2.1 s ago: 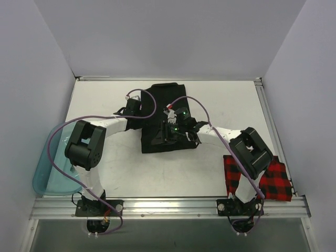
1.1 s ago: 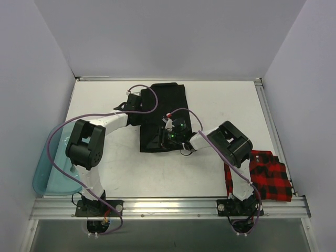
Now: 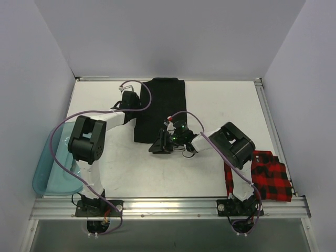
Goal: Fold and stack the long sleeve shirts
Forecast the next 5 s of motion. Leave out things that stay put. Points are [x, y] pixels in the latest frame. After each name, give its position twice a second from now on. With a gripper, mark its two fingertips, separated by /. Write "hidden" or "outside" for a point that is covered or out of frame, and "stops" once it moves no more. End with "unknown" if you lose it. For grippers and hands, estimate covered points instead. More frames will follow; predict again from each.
black long sleeve shirt: [162, 111] [162, 111] [162, 111] [164, 126] [166, 133] [166, 133] [165, 133] stops
left gripper: [136, 114]/[141, 109] [126, 102]/[132, 97] [138, 138]/[142, 133] [155, 162]/[159, 156] [150, 164]/[157, 158] [145, 150]/[149, 145] [147, 151]/[151, 145] [147, 149]/[152, 144] [147, 147]/[153, 142] [147, 144]/[153, 139] [146, 144]/[153, 139]
right gripper: [149, 151]/[154, 147] [172, 136]/[176, 131] [176, 135]/[180, 131] [192, 140]/[196, 135] [194, 144]/[198, 133] [181, 155]/[185, 149] [179, 154]/[183, 149] stops

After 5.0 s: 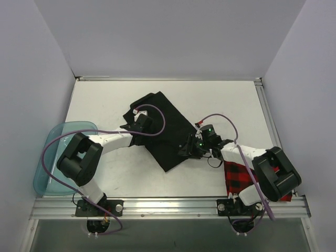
left gripper: [146, 144]/[153, 139] [146, 144]/[153, 139] [149, 149]/[155, 143] [153, 154]/[157, 146] [154, 160]/[159, 154] [154, 162]/[159, 156] [154, 162]/[159, 156] [154, 162]/[158, 155] [146, 120]/[155, 119] [143, 116]/[151, 114] [136, 143]/[142, 138]
right gripper: [178, 153]/[183, 148] [168, 129]/[173, 122] [166, 131]/[172, 125] [165, 134]/[170, 128] [169, 131]/[175, 126] [177, 129]/[183, 125] [165, 120]/[171, 115] [174, 116]/[180, 111] [191, 123]/[198, 117] [192, 146]/[194, 136] [198, 136]/[198, 126]

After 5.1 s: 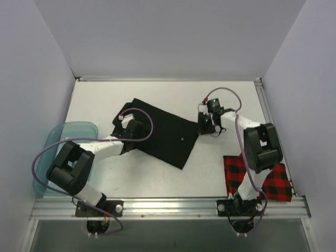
black long sleeve shirt: [157, 133] [152, 136] [152, 136] [152, 136] [151, 136] [154, 137] [156, 140] [160, 141] [171, 142] [184, 143] [189, 148]
left gripper: [134, 147]/[140, 142] [166, 151]/[173, 139] [179, 156]/[188, 149] [185, 162]/[193, 156] [181, 158]/[187, 155] [184, 164]/[188, 160] [186, 166]/[190, 163] [188, 162]/[193, 157] [174, 151]/[177, 138] [144, 143]/[143, 126] [150, 148]/[149, 137]
right gripper: [199, 134]/[199, 124] [205, 129]/[212, 109] [215, 147]/[227, 131] [218, 151]/[230, 134] [216, 148]/[228, 132] [205, 154]/[212, 132] [199, 154]/[204, 130] [201, 151]/[204, 131] [206, 141]/[209, 129] [210, 129]/[210, 118] [210, 131]/[207, 124]

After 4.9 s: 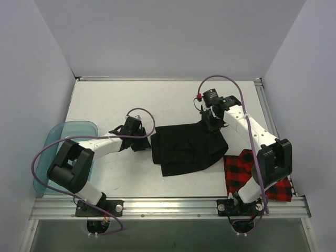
black long sleeve shirt: [189, 148] [188, 149] [183, 151] [181, 149] [181, 149] stops
left gripper: [150, 148]/[148, 137] [154, 150]/[153, 141] [155, 152]/[155, 145] [155, 154]/[154, 147] [154, 154]/[154, 148] [153, 155]/[154, 148] [153, 155]/[154, 149] [150, 148]/[152, 143] [151, 156]/[153, 149] [151, 155]/[152, 148] [150, 152]/[152, 146]
right gripper: [212, 131]/[208, 123] [199, 132]/[195, 127] [172, 143]/[167, 137] [163, 147]/[159, 141] [162, 148]/[158, 142] [162, 145]/[158, 137] [173, 152]/[168, 144] [174, 153]/[169, 144] [166, 165]/[161, 157] [160, 171]/[157, 163] [158, 173]/[156, 165]

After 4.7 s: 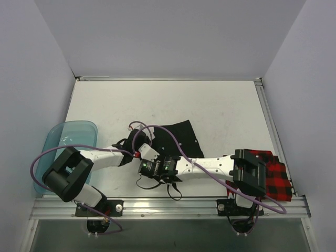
left gripper: [150, 153]/[152, 146] [150, 152]/[152, 145] [152, 153]/[154, 147] [154, 154]/[156, 148] [154, 153]/[156, 147] [155, 152]/[157, 146] [152, 150]/[151, 140] [150, 146]/[143, 130] [153, 149]/[146, 133] [159, 170]/[162, 162] [159, 175]/[165, 169]
right gripper: [159, 172]/[156, 164] [157, 174]/[155, 166] [158, 174]/[154, 166] [160, 175]/[153, 165] [159, 176]/[152, 167] [157, 179]/[151, 171] [160, 178]/[154, 171] [168, 171]/[163, 161] [193, 163]/[190, 150] [193, 166]/[194, 155] [197, 165]/[199, 154]

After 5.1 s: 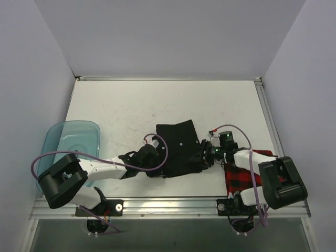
black long sleeve shirt: [179, 149] [180, 150] [180, 150] [180, 150] [179, 150] [177, 150] [173, 149] [170, 149] stops
left gripper: [159, 175]/[164, 169] [161, 129]/[169, 125] [156, 131]/[163, 126] [158, 140]/[162, 132] [165, 161]/[168, 151] [157, 171]/[163, 165] [148, 159]/[155, 155] [139, 148]/[147, 144] [135, 147]/[142, 141] [140, 162]/[146, 151] [141, 166]/[148, 157]
right gripper: [199, 164]/[200, 153] [183, 120]/[190, 116] [187, 121]/[189, 116] [193, 133]/[194, 127] [188, 154]/[195, 147] [189, 166]/[194, 160] [176, 169]/[180, 162] [163, 173]/[166, 165] [166, 165]/[168, 152] [192, 144]/[195, 124] [200, 141]/[205, 121]

